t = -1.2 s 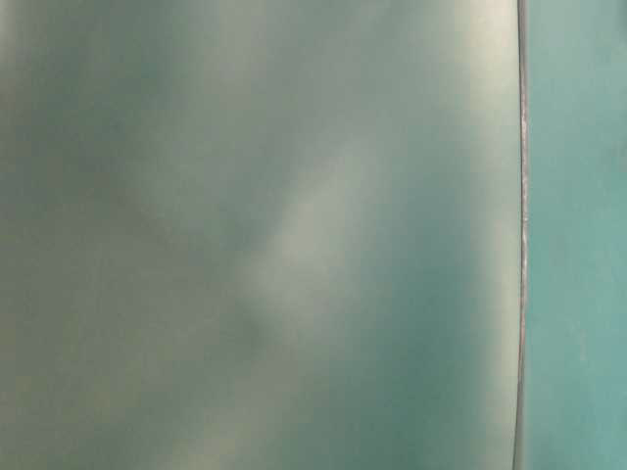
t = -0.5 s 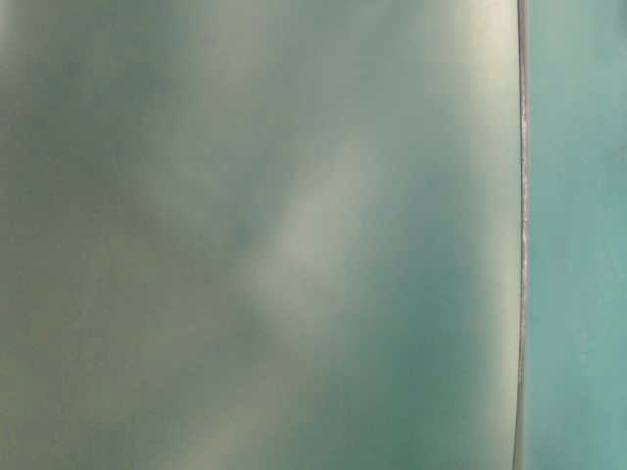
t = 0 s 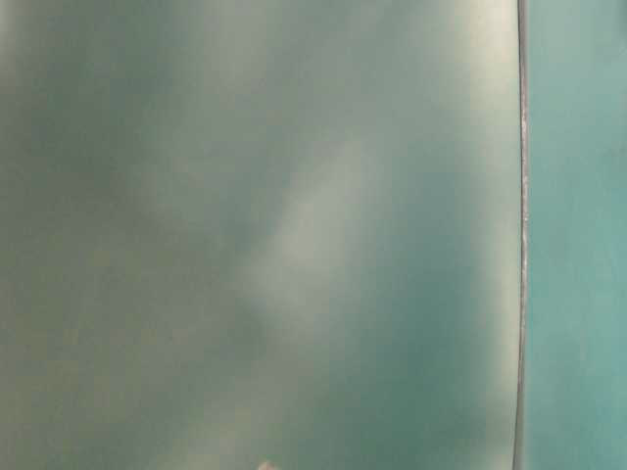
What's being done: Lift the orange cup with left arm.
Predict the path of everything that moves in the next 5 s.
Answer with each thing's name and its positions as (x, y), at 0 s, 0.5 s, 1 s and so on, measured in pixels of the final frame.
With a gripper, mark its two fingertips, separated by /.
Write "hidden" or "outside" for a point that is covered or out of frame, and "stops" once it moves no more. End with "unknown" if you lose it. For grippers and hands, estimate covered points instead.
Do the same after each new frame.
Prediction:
robot's left gripper: outside (314, 306)/(312, 311) (377, 181)/(390, 154) (447, 101)/(475, 56) (497, 46)/outside (567, 36)/outside outside outside outside outside outside

